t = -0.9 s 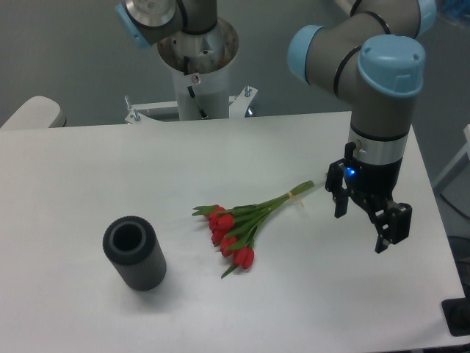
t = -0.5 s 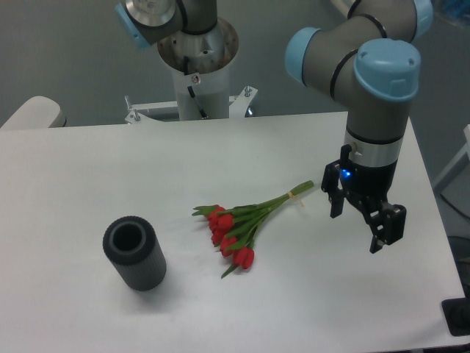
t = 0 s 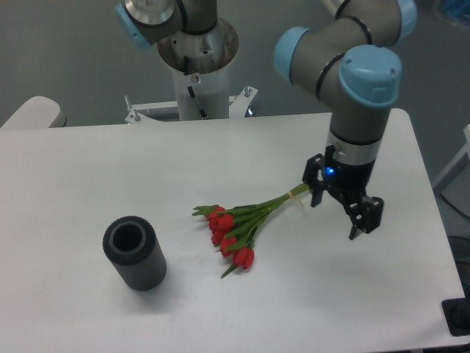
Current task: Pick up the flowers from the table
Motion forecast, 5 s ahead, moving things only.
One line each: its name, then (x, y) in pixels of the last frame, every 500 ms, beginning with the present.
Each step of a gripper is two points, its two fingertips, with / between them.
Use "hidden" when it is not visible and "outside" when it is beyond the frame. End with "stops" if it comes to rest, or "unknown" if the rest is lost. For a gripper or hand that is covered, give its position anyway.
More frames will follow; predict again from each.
bunch of red tulips: (248, 219) (248, 219) (248, 219) (248, 219) (248, 219) (248, 219) (245, 216) (246, 227) (247, 238) (237, 257) (220, 268)
gripper: (354, 236)/(319, 206) (314, 214)/(279, 191) (296, 208)/(263, 187) (281, 212)/(251, 190) (274, 217)/(247, 194) (271, 219)/(245, 197) (264, 216)/(253, 206) (266, 217)/(258, 210) (268, 234)/(261, 227) (264, 256)/(256, 248) (250, 265)/(239, 257)

